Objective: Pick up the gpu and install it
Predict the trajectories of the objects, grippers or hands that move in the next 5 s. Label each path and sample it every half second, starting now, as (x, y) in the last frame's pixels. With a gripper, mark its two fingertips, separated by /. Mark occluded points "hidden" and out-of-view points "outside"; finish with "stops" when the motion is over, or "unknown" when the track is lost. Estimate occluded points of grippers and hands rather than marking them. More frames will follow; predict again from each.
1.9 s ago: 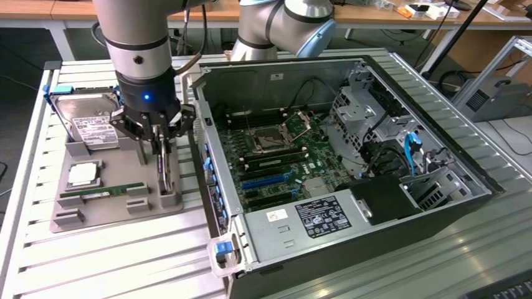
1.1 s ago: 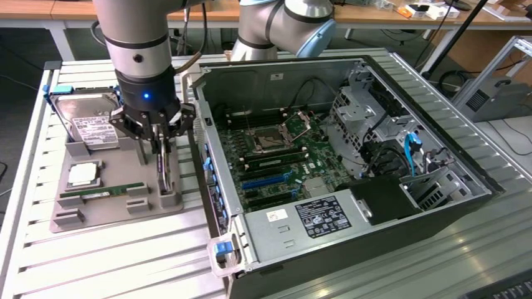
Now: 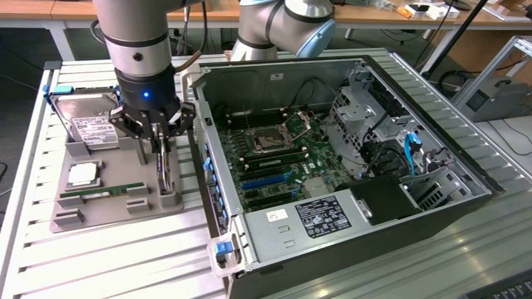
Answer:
gripper: (190, 144)/(182, 145) (190, 143)/(181, 144) (190, 140)/(181, 141) (190, 138)/(181, 139) (190, 137)/(180, 138) stops

